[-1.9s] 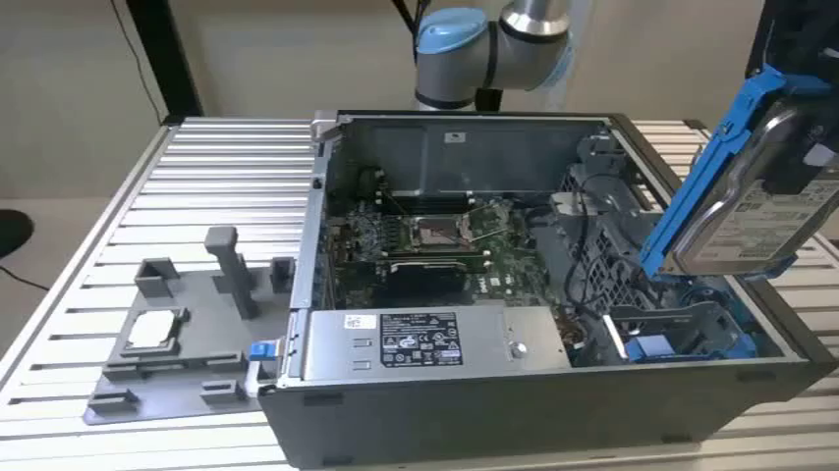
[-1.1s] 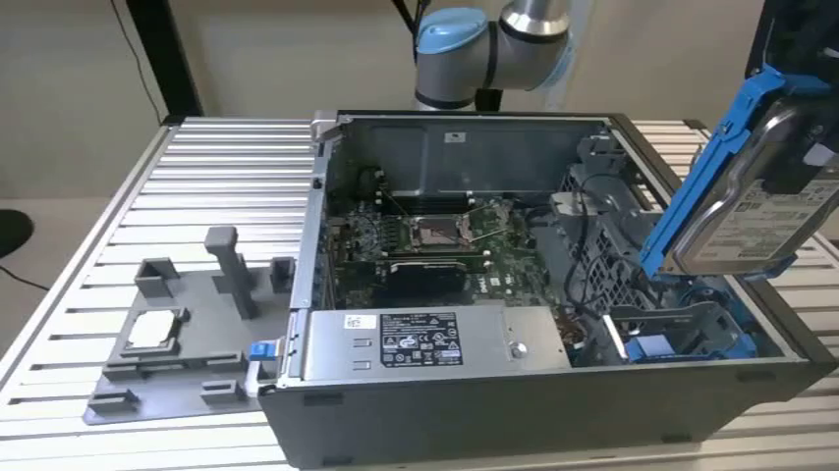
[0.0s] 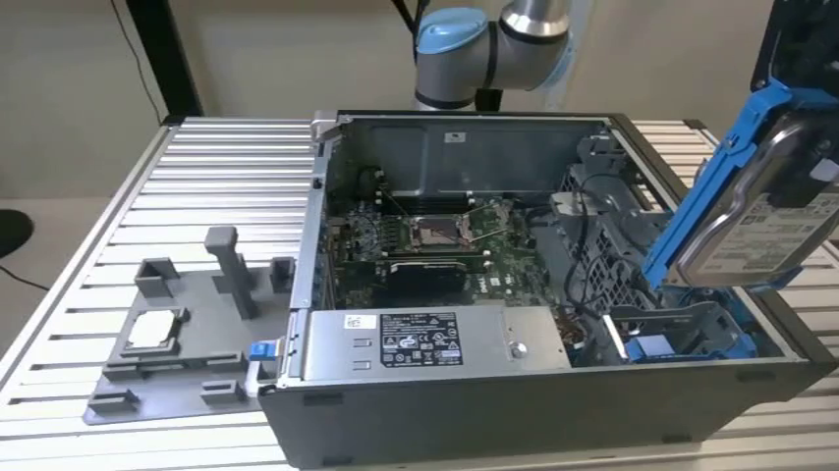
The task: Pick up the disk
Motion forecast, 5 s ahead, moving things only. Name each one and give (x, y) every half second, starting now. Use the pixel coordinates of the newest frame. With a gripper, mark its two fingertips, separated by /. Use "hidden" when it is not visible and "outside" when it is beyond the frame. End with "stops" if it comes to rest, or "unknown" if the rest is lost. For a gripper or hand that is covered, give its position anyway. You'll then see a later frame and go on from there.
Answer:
hard disk in blue caddy: (772, 194) (767, 201) (759, 208) (754, 214) (748, 219) (742, 225) (737, 230) (734, 236) (731, 241) (730, 245) (728, 249)
gripper: (769, 184)/(769, 184) (764, 192)/(764, 192) (758, 198)/(758, 198) (757, 201)/(757, 201) (751, 207)/(751, 207) (742, 216)/(742, 216) (734, 224)/(734, 224) (729, 230)/(729, 230) (727, 234)/(727, 234) (724, 240)/(724, 240) (723, 244)/(723, 244)

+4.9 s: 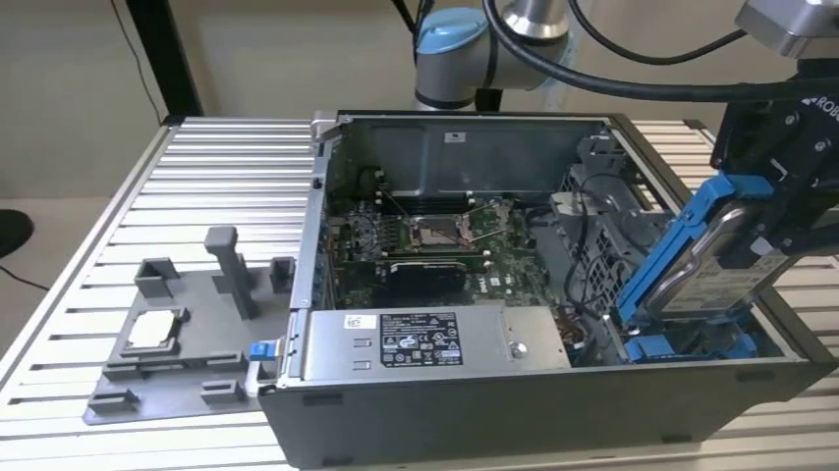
hard disk in blue caddy: (728, 249) (728, 250) (727, 251) (725, 254) (723, 257) (721, 260) (719, 263) (717, 266) (706, 281) (695, 296) (685, 312)
gripper: (723, 244)/(723, 244) (723, 244)/(723, 244) (722, 246)/(722, 246) (721, 249)/(721, 249) (720, 252)/(720, 252) (719, 257)/(719, 257) (716, 261)/(716, 261) (712, 265)/(712, 265) (707, 270)/(707, 270) (704, 275)/(704, 275) (703, 276)/(703, 276)

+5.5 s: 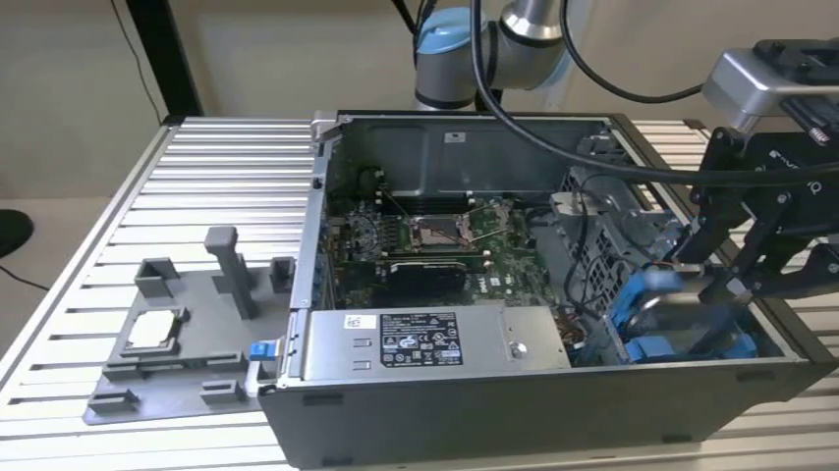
hard disk in blue caddy: (674, 327) (660, 346) (654, 353) stops
gripper: (691, 237)/(734, 305) (687, 226)/(742, 313) (687, 226)/(742, 313) (685, 228)/(739, 315) (684, 228)/(736, 315) (682, 218)/(730, 305) (686, 216)/(733, 302) (680, 217)/(726, 300) (675, 214)/(719, 294) (676, 217)/(719, 297) (674, 221)/(716, 301)

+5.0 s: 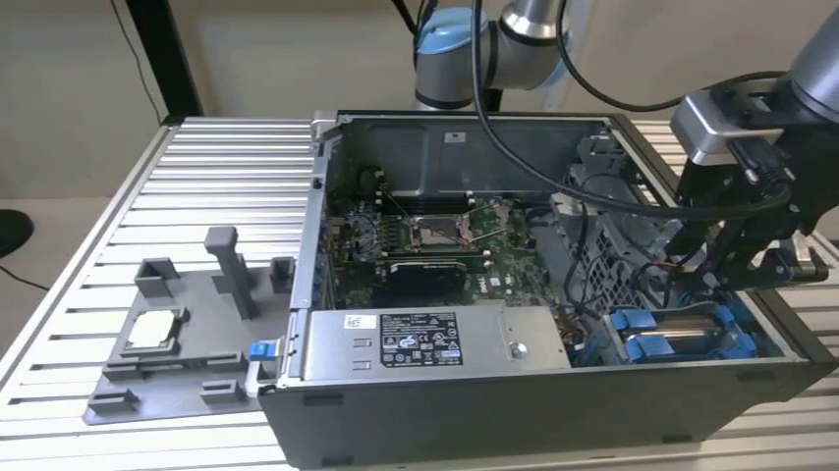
gripper: (674, 221)/(716, 301) (673, 223)/(715, 303) (672, 224)/(714, 304) (673, 223)/(714, 303) (673, 223)/(714, 303) (673, 222)/(714, 302) (675, 220)/(716, 300) (674, 220)/(715, 300) (673, 220)/(714, 300) (673, 220)/(714, 300) (681, 255)/(690, 273)

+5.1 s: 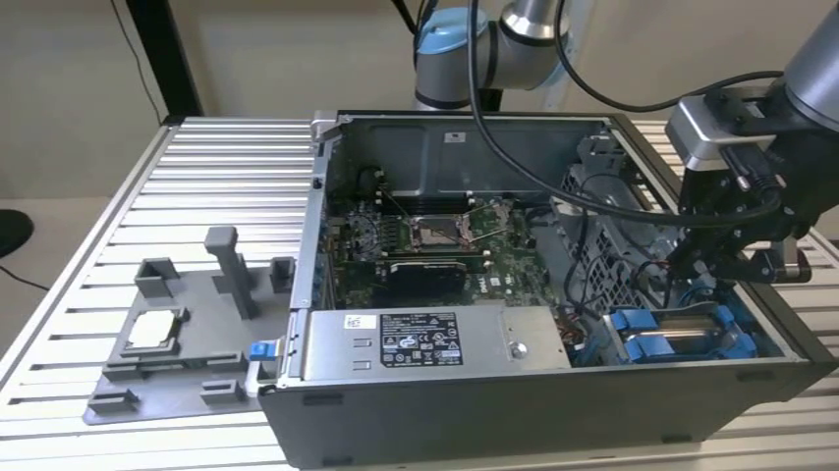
gripper: (684, 265)/(684, 265) (684, 268)/(684, 268) (688, 271)/(688, 271) (694, 273)/(694, 273) (703, 277)/(703, 277) (710, 280)/(710, 280) (708, 283)/(708, 283) (708, 285)/(708, 285) (705, 287)/(705, 287) stops

